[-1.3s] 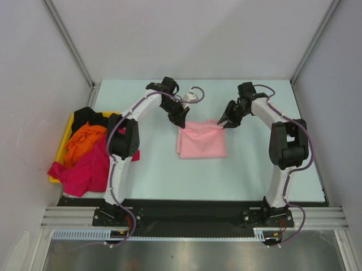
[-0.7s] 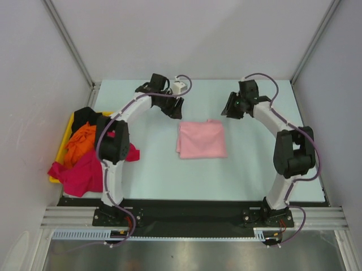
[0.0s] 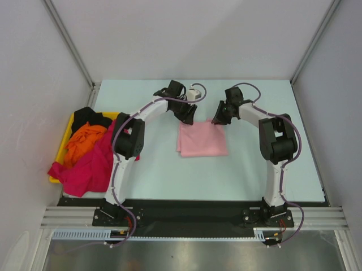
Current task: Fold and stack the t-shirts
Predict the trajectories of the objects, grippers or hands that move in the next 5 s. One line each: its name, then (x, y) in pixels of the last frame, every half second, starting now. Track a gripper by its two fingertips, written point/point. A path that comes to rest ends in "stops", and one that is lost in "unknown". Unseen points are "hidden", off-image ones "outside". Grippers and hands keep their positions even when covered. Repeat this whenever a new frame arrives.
folded pink t-shirt: (203, 138) (203, 138) (203, 138) (206, 138) (223, 137) (257, 144) (274, 146) (276, 146) (277, 148) (281, 158) (283, 172)
robot's left gripper: (188, 120)/(193, 124) (184, 110)/(191, 115) (161, 100)/(173, 110) (155, 106)/(168, 116) (152, 105)/(165, 114) (148, 102)/(161, 111) (145, 102)/(158, 110) (143, 103)/(157, 110) (139, 100)/(153, 108) (138, 94)/(150, 102) (135, 93)/(147, 101)
robot's right gripper: (213, 122)/(215, 123) (217, 111)/(225, 115) (220, 137)/(227, 140) (224, 140)/(224, 140) (243, 135)/(243, 135) (276, 148)/(276, 148) (300, 142)/(311, 144) (249, 134)/(262, 133) (254, 146)/(256, 146) (258, 158)/(258, 158) (260, 173)/(260, 173)

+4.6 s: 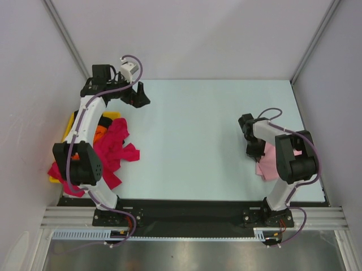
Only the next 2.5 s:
folded pink t-shirt: (281, 160) (283, 173) (285, 179) stops
robot's left gripper: (137, 94)/(149, 101) (136, 94)/(147, 101) (136, 92)/(148, 99) (135, 93)/(147, 101) (128, 108)/(142, 118) (112, 143)/(130, 153)
robot's right gripper: (258, 161)/(258, 161) (261, 176)/(261, 176) (265, 180)/(265, 180) (247, 153)/(264, 159) (249, 131)/(268, 140) (246, 134)/(265, 141)

